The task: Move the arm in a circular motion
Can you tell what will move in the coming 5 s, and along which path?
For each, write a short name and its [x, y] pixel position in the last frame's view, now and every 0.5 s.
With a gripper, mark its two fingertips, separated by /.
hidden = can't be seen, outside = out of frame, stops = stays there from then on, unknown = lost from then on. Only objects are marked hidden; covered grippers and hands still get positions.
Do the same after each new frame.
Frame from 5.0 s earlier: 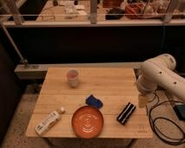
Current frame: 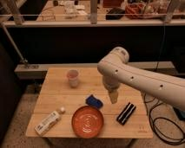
robot's right gripper: [115, 103]/[106, 83] [117, 103]/[109, 83] [118, 103]/[109, 83] [119, 104]/[110, 83] [120, 104]/[111, 84] [120, 105]/[111, 85] [120, 106]/[110, 85] [120, 106]/[109, 85] [119, 106]/[108, 85] [118, 105]/[107, 85] [118, 105]/[106, 85]

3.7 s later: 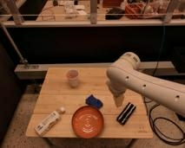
robot's right gripper: [119, 106]/[108, 85] [119, 106]/[108, 85] [118, 105]/[107, 85] [112, 103]/[100, 83] [98, 95]/[85, 77] [90, 83]/[79, 66] [98, 72]/[89, 56] [114, 75]/[108, 59] [125, 84]/[121, 67] [134, 95]/[129, 76] [134, 108]/[127, 86]

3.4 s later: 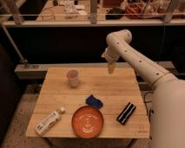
robot's right gripper: [111, 73]/[104, 58] [123, 82]/[119, 66] [133, 92]/[128, 73] [134, 105]/[128, 84] [125, 111]/[115, 88] [105, 110]/[91, 88] [91, 103]/[75, 84] [88, 84]/[74, 68] [98, 74]/[86, 60] [115, 73]/[107, 58] [133, 78]/[126, 62]

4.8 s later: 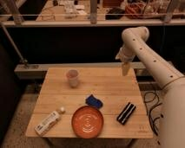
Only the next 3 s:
robot's right gripper: [125, 75]/[118, 60] [139, 82]/[132, 66] [141, 98]/[132, 78] [135, 113]/[124, 91] [113, 113]/[100, 92] [91, 108]/[75, 89] [84, 91]/[68, 76]

